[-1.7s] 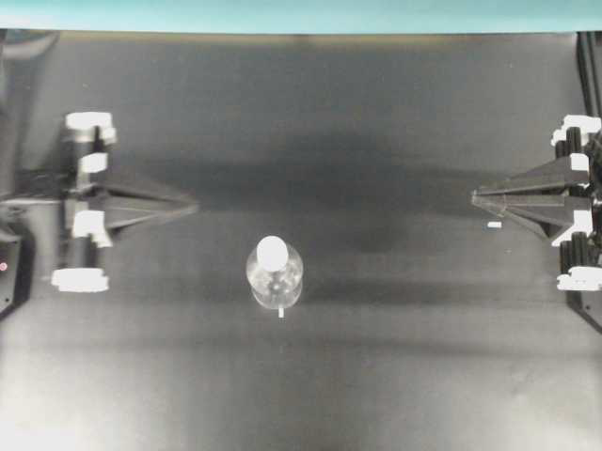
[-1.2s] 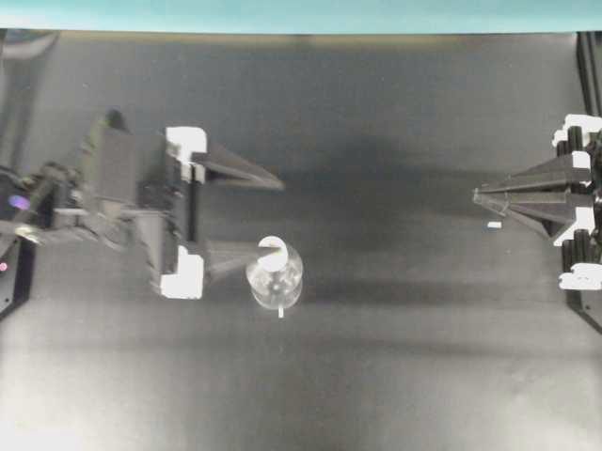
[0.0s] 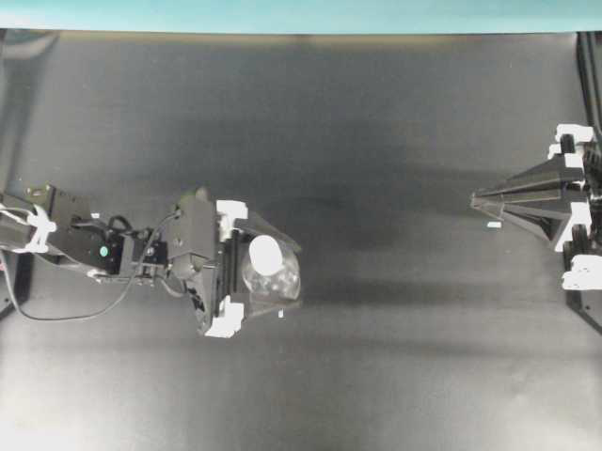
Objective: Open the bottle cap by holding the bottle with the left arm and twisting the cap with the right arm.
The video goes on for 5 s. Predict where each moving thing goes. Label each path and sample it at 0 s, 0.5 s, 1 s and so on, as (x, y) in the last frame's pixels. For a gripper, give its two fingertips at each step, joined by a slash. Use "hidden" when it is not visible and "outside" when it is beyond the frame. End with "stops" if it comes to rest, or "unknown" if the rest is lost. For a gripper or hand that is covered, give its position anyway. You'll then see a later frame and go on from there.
robot's left gripper: (314, 241)/(310, 304) (303, 254)/(300, 313) (302, 264)/(299, 313) stops
robot's right gripper: (484, 203)/(484, 195) (484, 204)/(483, 197) (480, 213)/(480, 206) (458, 232)/(462, 213) (354, 255)/(379, 201) (277, 235)/(329, 200) (242, 261)/(296, 228) (250, 266)/(285, 242) (264, 271)/(283, 242) (289, 274)/(278, 241) (293, 274)/(275, 243)

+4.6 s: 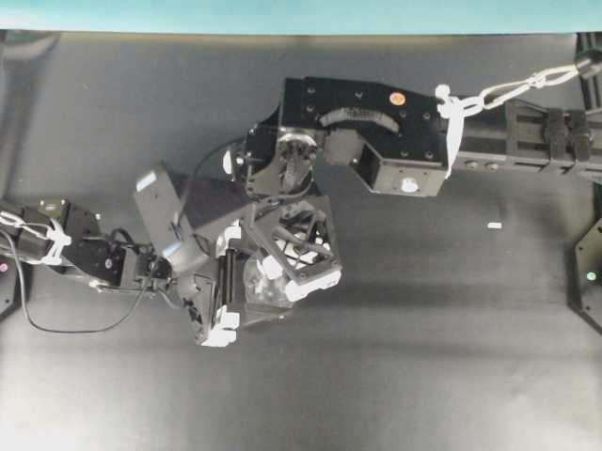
robot's right gripper: (292, 274)/(276, 242) (290, 274)/(273, 242) (293, 288)/(264, 228) (277, 260)/(292, 189) (249, 247)/(301, 196) (247, 272)/(299, 226) (249, 269)/(299, 229) (263, 267)/(289, 243) (272, 271)/(279, 238) (279, 276)/(264, 244) (282, 277)/(266, 245)

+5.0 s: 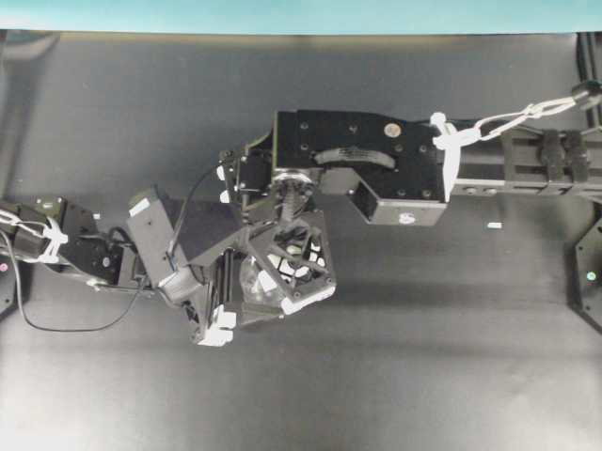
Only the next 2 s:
robot's right gripper: (282, 277)/(267, 245) (291, 275)/(276, 243) (301, 278)/(275, 215) (357, 258)/(340, 185) (377, 265)/(368, 191)

